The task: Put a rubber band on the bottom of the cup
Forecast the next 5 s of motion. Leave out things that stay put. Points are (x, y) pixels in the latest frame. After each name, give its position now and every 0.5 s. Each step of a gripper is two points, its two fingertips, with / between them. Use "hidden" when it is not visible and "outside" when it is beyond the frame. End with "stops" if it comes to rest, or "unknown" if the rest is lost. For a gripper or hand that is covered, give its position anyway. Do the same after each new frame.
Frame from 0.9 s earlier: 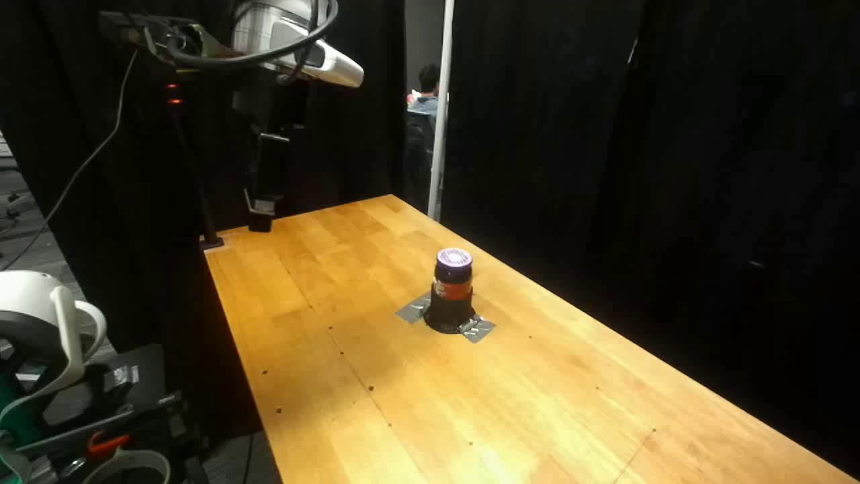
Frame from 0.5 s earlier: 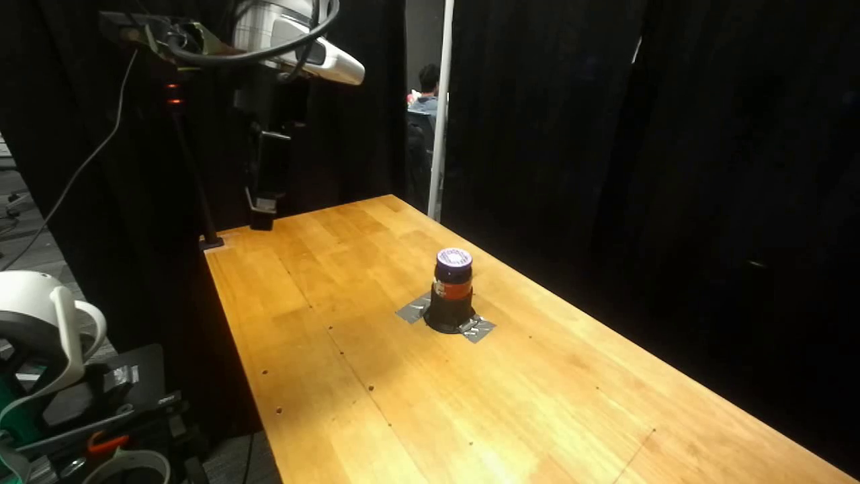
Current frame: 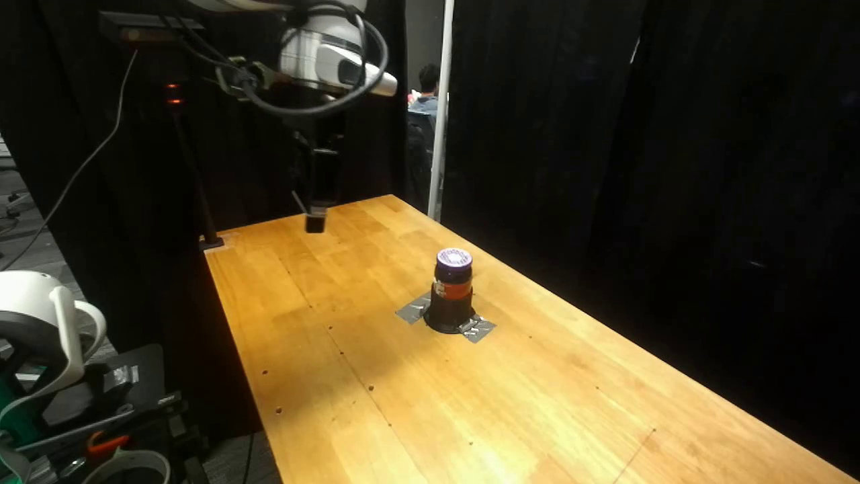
thin yellow rubber band: (302, 207) (375, 205) (432, 231) (465, 249) (468, 253) (460, 255) (452, 259) (440, 263) (427, 265) (413, 268) (403, 278)
gripper: (317, 230)/(304, 208) (391, 224)/(372, 202) (447, 254)/(424, 235) (480, 269)/(454, 251) (482, 275)/(454, 258) (474, 278)/(443, 260) (468, 282)/(435, 263) (458, 285)/(425, 266) (450, 286)/(418, 266) (425, 289)/(396, 268) (409, 293)/(395, 280)

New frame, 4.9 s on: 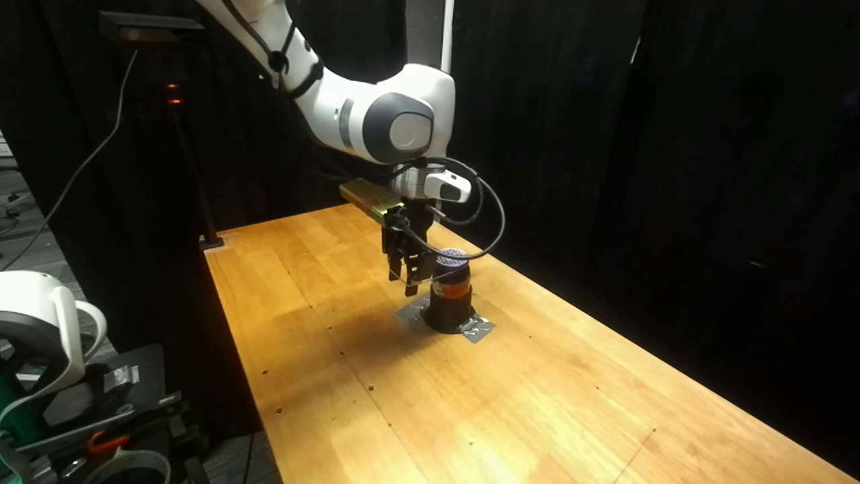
thin yellow rubber band: (404, 278) (396, 278) (399, 280) (414, 281) (434, 269) (424, 273) (415, 277) (408, 279) (413, 275) (421, 275) (435, 296)
gripper: (410, 293)/(394, 278) (397, 290)/(392, 286) (399, 292)/(394, 287) (418, 292)/(412, 287) (439, 278)/(432, 273) (418, 296)/(412, 290) (412, 298)/(407, 293) (417, 273)/(412, 268) (424, 268)/(419, 263) (426, 277)/(417, 270) (459, 313)/(430, 292)

